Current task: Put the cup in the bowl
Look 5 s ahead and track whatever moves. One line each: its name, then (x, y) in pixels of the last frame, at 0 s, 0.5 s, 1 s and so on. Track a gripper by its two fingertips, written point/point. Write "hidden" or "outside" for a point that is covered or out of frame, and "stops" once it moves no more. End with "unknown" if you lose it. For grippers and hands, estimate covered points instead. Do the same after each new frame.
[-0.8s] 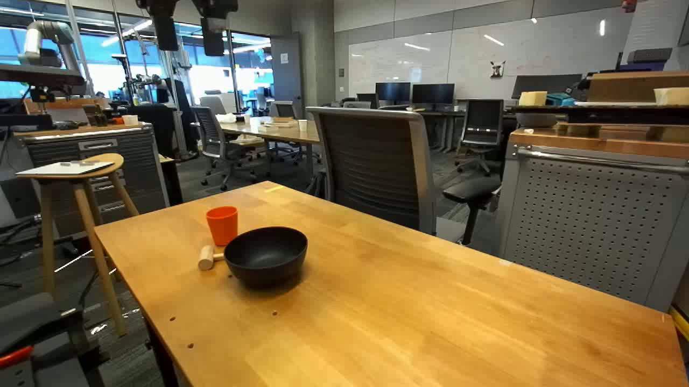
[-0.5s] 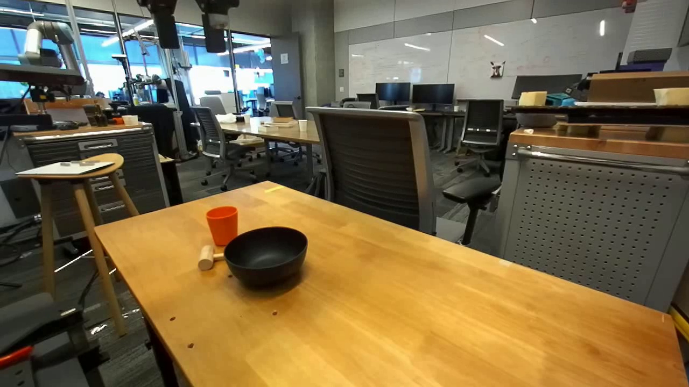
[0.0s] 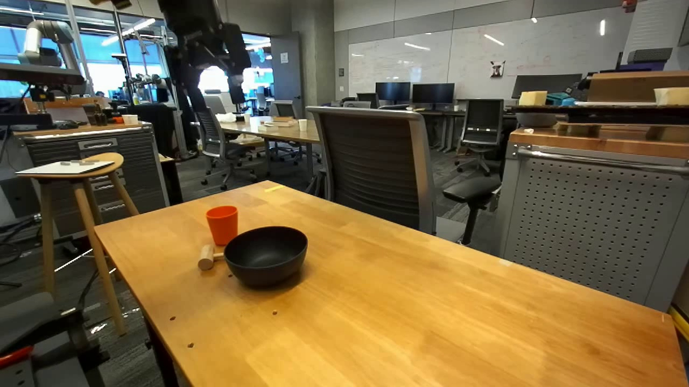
orange cup: (223, 226) (223, 226) (223, 226) (223, 226) (223, 226) (218, 225) (229, 204) (269, 182) (244, 224) (244, 248) (251, 251)
gripper: (240, 102)/(203, 111) (234, 159)/(204, 166) (241, 199)/(214, 201) (244, 202)/(218, 203) (249, 222)/(229, 222) (224, 234)/(219, 232) (236, 206)/(234, 205) (273, 180)/(272, 180) (240, 233)/(239, 232) (244, 257)/(243, 256) (265, 252)/(253, 243)

